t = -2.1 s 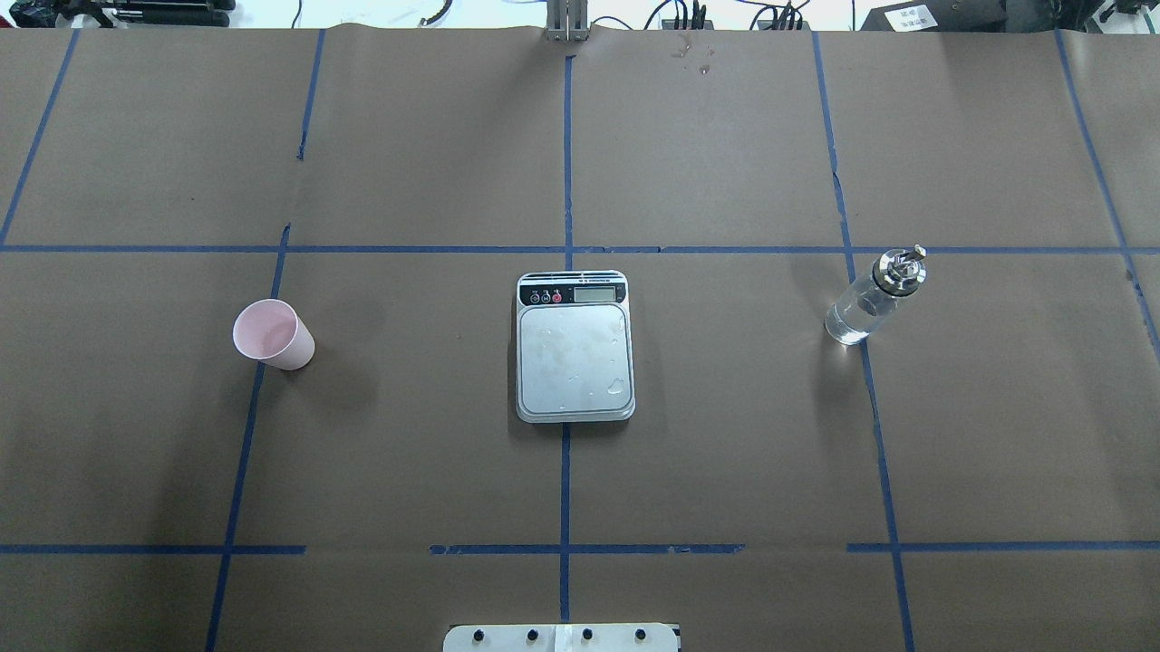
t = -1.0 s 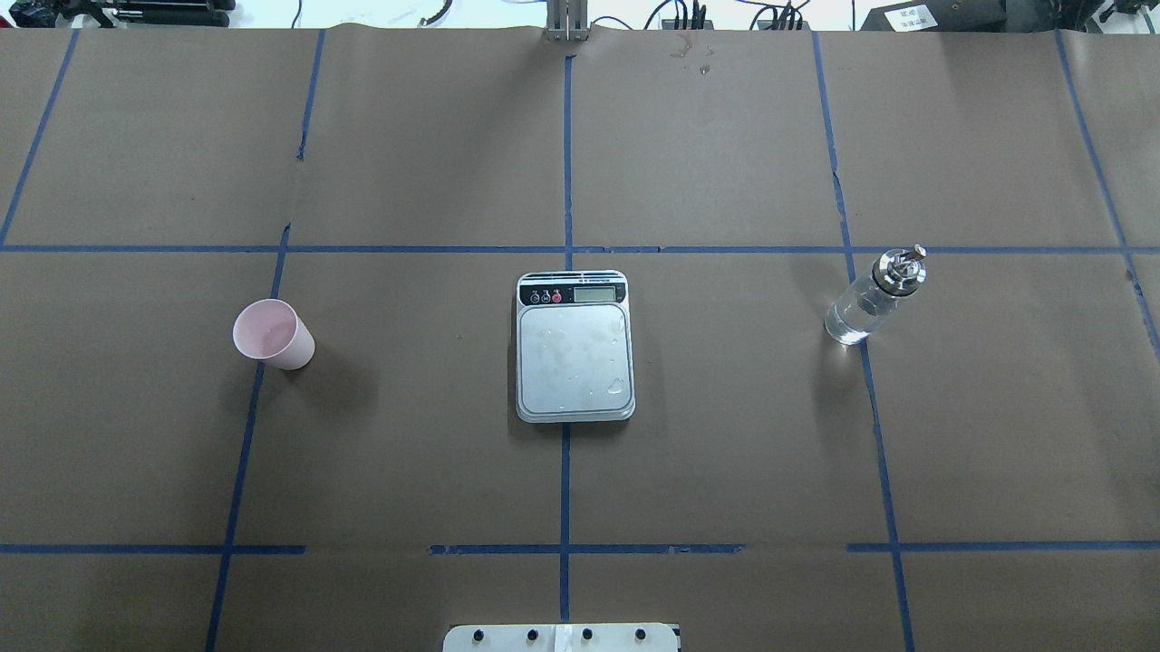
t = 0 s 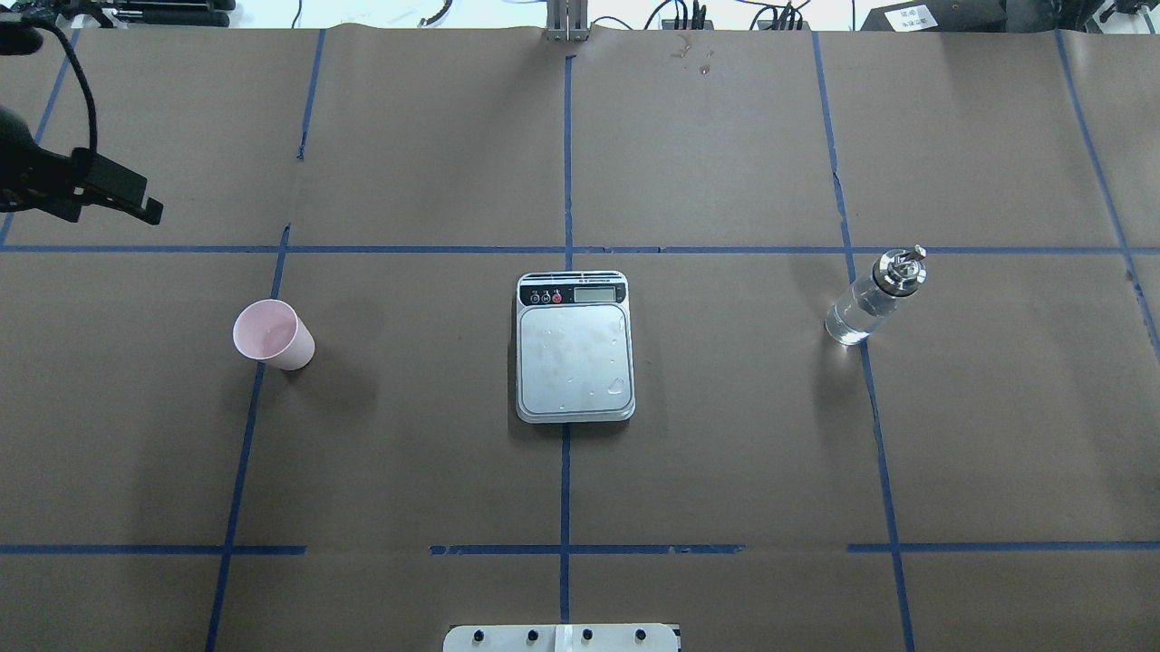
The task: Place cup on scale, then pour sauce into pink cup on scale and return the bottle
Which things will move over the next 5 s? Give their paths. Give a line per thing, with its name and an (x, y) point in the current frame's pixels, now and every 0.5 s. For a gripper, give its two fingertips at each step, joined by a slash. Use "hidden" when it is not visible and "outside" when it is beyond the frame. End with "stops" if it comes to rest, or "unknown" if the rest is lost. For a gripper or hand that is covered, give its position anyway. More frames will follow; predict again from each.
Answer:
pink cup: (274, 335) (274, 335) (274, 335) (274, 335) (274, 335) (274, 335) (274, 336) (282, 332) (323, 309) (425, 299) (511, 297)
robot's left gripper: (66, 205)/(144, 209) (140, 258)/(216, 256) (176, 296)/(249, 290) (190, 321)/(262, 317) (195, 332)/(264, 329) (210, 337)/(260, 335) (234, 344)/(257, 343) (241, 345)/(243, 344) (277, 315)/(280, 315) (375, 294)/(378, 293) (480, 308)/(483, 307)

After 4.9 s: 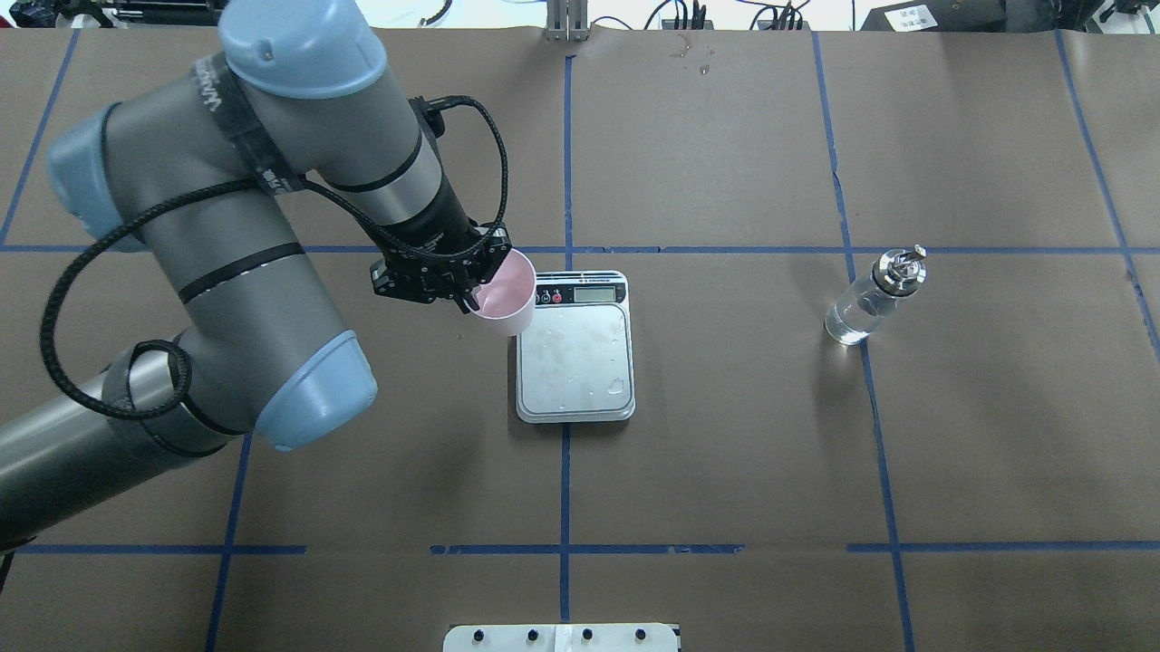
pink cup: (502, 292) (537, 312) (572, 332) stops
robot's left gripper: (461, 303)/(464, 302) (526, 332)/(529, 331) (546, 351)/(548, 350) (552, 348)/(554, 347) (550, 347)/(552, 346) (549, 347)/(551, 346) (544, 346)/(547, 345) (544, 346)/(546, 345) (535, 349)/(553, 342) (509, 347)/(577, 320) (508, 341)/(579, 315)
robot's right gripper: outside (1150, 239)/outside (1092, 247)/outside (1077, 252)/outside (1074, 274)/outside (1038, 303)/(1137, 315) (1039, 324)/(1136, 333) (1028, 330)/(1125, 337) (1019, 332)/(1116, 338) (1015, 338)/(1111, 344) (995, 350)/(1089, 356)

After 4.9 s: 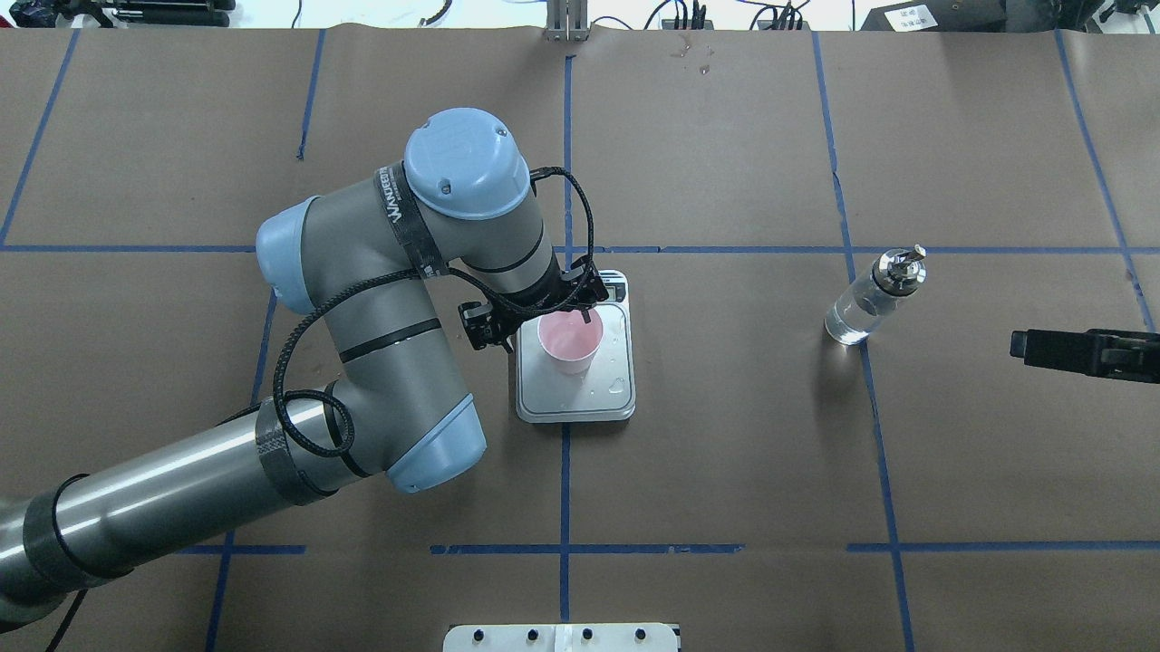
robot's left gripper: (509, 342)/(579, 316) (492, 331)/(567, 308) (459, 307)/(536, 286) (392, 284)/(474, 271) (298, 257)/(381, 254) (230, 235)/(314, 238) (160, 208)/(246, 220) (148, 203)/(235, 216) stops
robot's right gripper: (1007, 345)/(1102, 351) (938, 378)/(1028, 379) (901, 385)/(979, 384) (911, 370)/(986, 363) (882, 355)/(955, 348) (860, 353)/(932, 345) (856, 328)/(928, 319) (845, 313)/(915, 305) (842, 307)/(912, 300) (828, 294)/(897, 288) (827, 283)/(894, 277)

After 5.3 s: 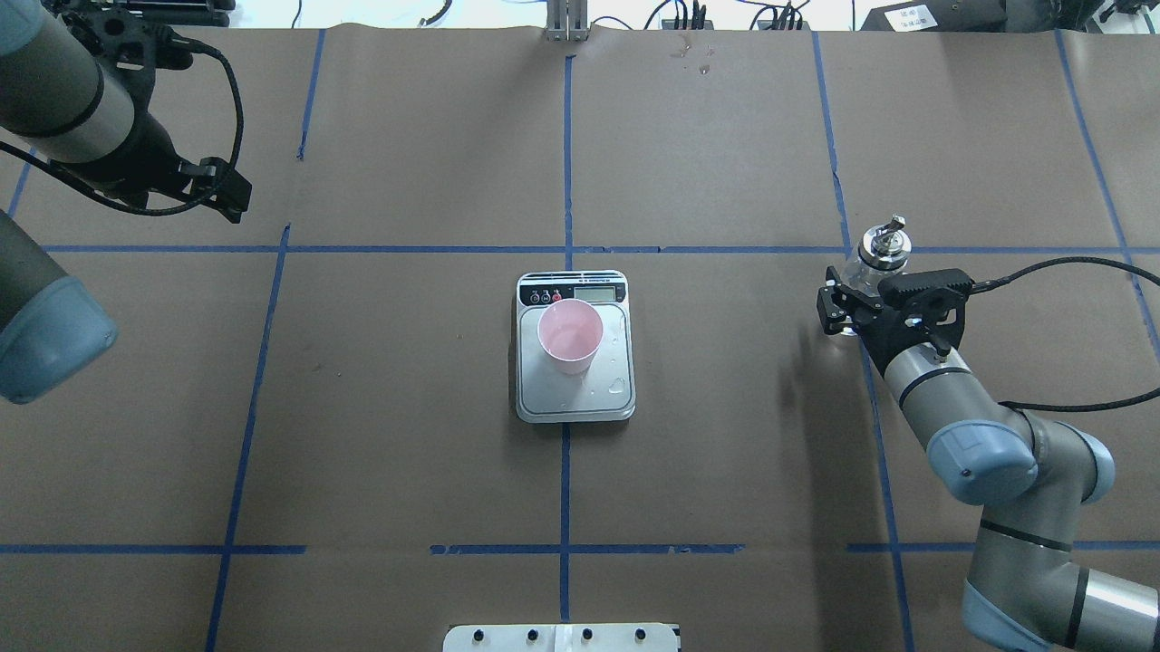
clear glass bottle with metal spout: (868, 281) (888, 214) (876, 174) (818, 176) (767, 199) (747, 220) (727, 258) (717, 279) (704, 277) stops
robot's left gripper: (144, 202)/(232, 214) (124, 194)/(216, 206) (55, 156)/(150, 178) outside/(43, 148) outside outside outside outside stops
robot's right gripper: (832, 269)/(879, 263) (846, 217)/(895, 205) (848, 172)/(903, 147) (793, 171)/(845, 139) (742, 193)/(788, 157) (730, 210)/(775, 174) (715, 246)/(755, 214) (703, 267)/(735, 240) (695, 263)/(716, 236) (702, 258)/(714, 231) (706, 256)/(712, 228)

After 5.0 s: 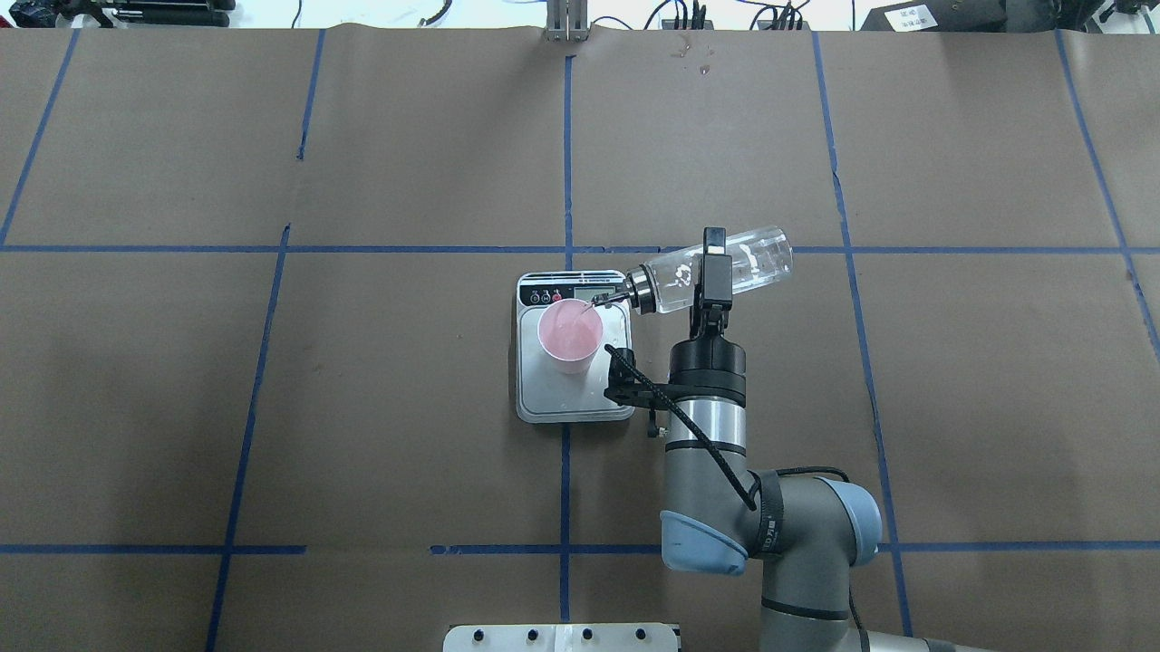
clear glass bottle with metal spout: (707, 272) (709, 268) (714, 266) (716, 265) (705, 263) (701, 267) (693, 274) (685, 279) (697, 282) (744, 280) (801, 268)
robot's right gripper: (706, 255)/(712, 228) (713, 250)/(714, 224) (721, 246)/(716, 223) (726, 243)/(715, 221) (712, 241)/(706, 218) (703, 249)/(708, 224) (690, 257)/(709, 231) (676, 260)/(709, 235) (679, 259)/(725, 237) (709, 251)/(760, 233) (776, 239)/(827, 225)

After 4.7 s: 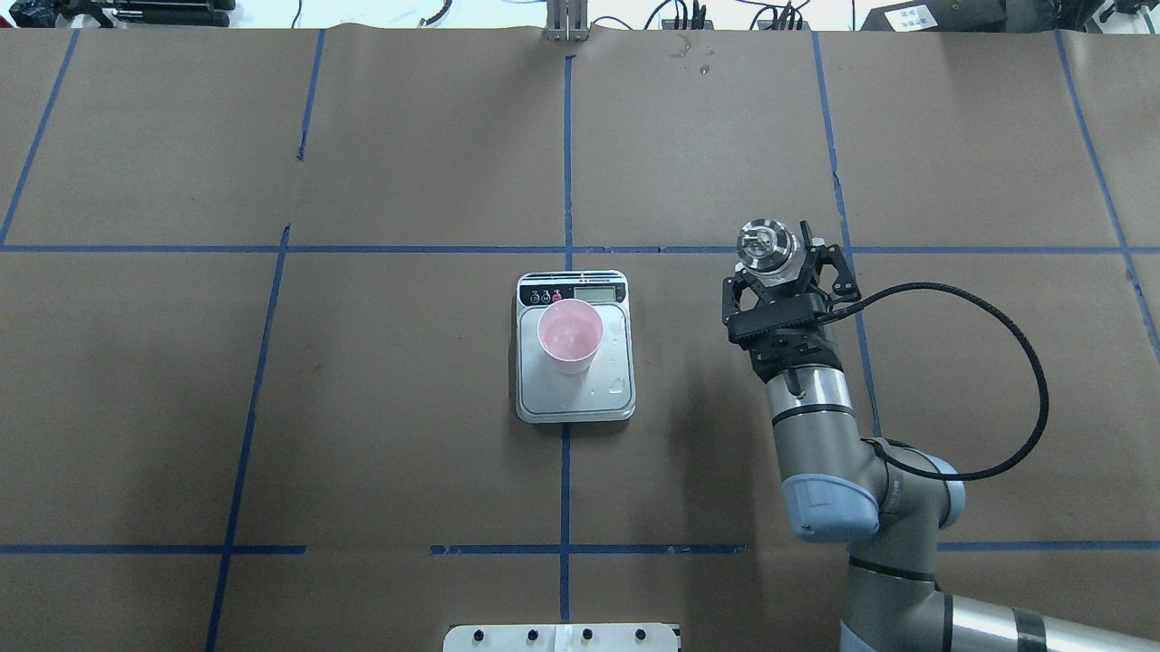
clear glass bottle with metal spout: (774, 272) (824, 265) (857, 262) (871, 264) (879, 266) (881, 269) (880, 272) (879, 276) stops
robot's right gripper: (745, 242)/(796, 225) (790, 243)/(841, 233) (826, 241)/(876, 236) (836, 246)/(885, 242) (845, 253)/(893, 251) (850, 256)/(898, 255) (848, 256)/(901, 254) (848, 263)/(917, 261) (850, 287)/(919, 285) (847, 320)/(922, 319) (881, 372)/(973, 367)

